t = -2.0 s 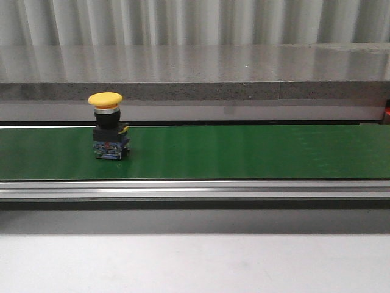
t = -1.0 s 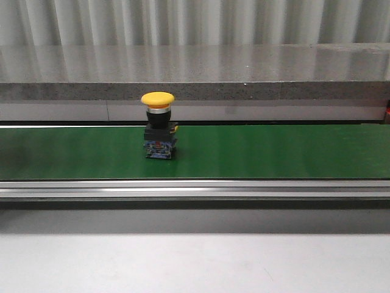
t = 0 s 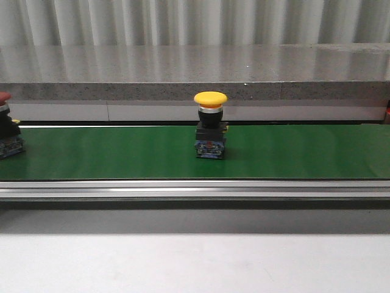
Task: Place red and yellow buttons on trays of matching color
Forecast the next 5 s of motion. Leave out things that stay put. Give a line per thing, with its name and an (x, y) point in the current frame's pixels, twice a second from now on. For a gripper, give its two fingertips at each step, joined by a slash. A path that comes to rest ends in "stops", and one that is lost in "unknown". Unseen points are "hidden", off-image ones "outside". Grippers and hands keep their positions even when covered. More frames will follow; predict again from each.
yellow mushroom push button: (211, 125) (236, 125) (261, 125) (281, 124) (288, 118) hidden hidden hidden hidden hidden hidden
red mushroom push button: (5, 126) (24, 125) (47, 125) (69, 125) (92, 125) (114, 125) (141, 125) (165, 124) (190, 124) (212, 124) (237, 123)
robot's right gripper: outside outside (317, 50)/(365, 58) (278, 110)/(310, 110) (290, 90)/(312, 91) outside outside stops

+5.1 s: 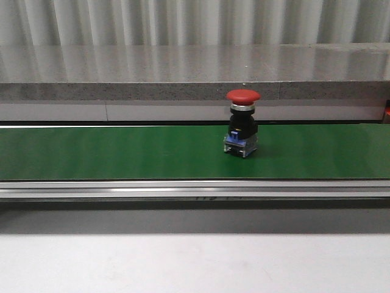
red mushroom push button: (242, 123) (268, 123) (292, 123) (318, 117) (347, 94) hidden hidden hidden hidden hidden hidden
robot's right gripper: outside (375, 35)/outside (325, 99)/(362, 99) (312, 115)/(332, 113) (368, 75)/outside outside outside outside outside outside outside

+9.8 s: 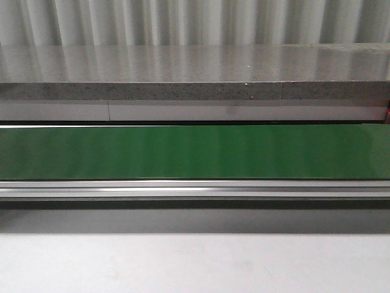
yellow mushroom push button: hidden hidden hidden hidden (2, 127) (10, 126) (30, 125) (53, 125) (78, 125) (103, 125) (126, 124)

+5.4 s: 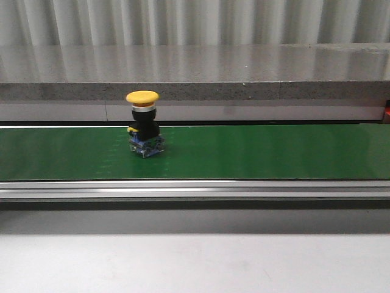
yellow mushroom push button: (145, 124) (171, 124) (193, 124) (216, 123) (239, 123) (264, 123) (288, 123) (302, 108) hidden hidden hidden
red mushroom push button: hidden hidden hidden (1, 142) (9, 134) (32, 134) (55, 134) (81, 133) (107, 133) (133, 133) (159, 133)
robot's right gripper: outside outside outside outside outside (348, 54)/outside (301, 95)/(338, 94) (299, 110)/(319, 109) (384, 77)/outside outside outside

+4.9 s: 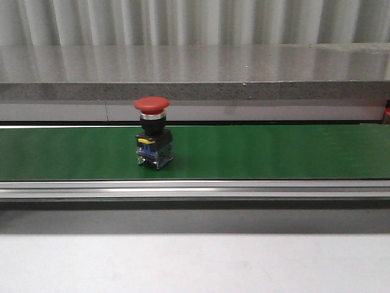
red mushroom push button: (154, 133) (180, 132) (207, 132) (235, 132) (263, 132) (290, 132) (317, 132) (344, 132) (378, 111) hidden hidden
robot's right gripper: outside outside outside outside outside outside (373, 81)/outside (339, 121)/(380, 124) (360, 113)/(384, 115) outside outside

